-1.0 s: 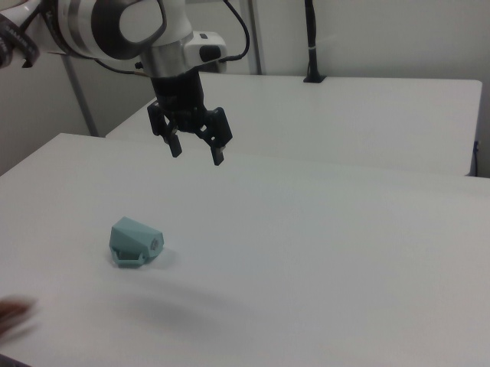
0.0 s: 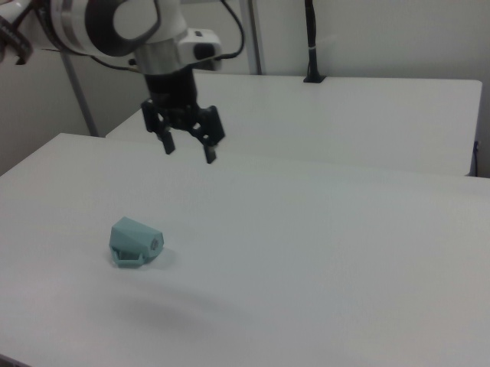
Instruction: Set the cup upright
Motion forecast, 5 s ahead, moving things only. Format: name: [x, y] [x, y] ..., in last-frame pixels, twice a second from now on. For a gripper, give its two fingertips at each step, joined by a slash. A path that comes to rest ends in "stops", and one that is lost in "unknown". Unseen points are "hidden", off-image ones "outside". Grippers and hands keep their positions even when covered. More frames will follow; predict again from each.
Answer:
teal cup: [136, 242] [136, 242] [136, 242] [136, 242] [136, 242] [136, 242] [136, 242] [137, 242] [137, 242] [150, 232] [172, 216]
gripper: [208, 159]/[170, 151] [154, 138]/[125, 136] [114, 150]/[97, 159] [80, 165]/[73, 183] [90, 188]/[86, 208] [110, 206]/[106, 226] [123, 221]/[118, 240] [132, 227]/[129, 242] [136, 226]/[136, 229] [142, 220]/[142, 222] [170, 194]/[169, 194]

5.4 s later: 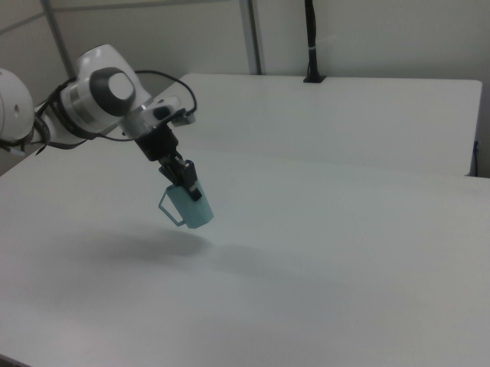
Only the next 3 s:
teal cup: [188, 204] [193, 222] [199, 240] [200, 246] stops
gripper: [197, 198]/[196, 198] [207, 222]/[206, 222] [214, 246]/[212, 245] [214, 251]/[213, 250] [215, 257]/[208, 250] [221, 251]/[201, 233] [222, 185]/[199, 167]

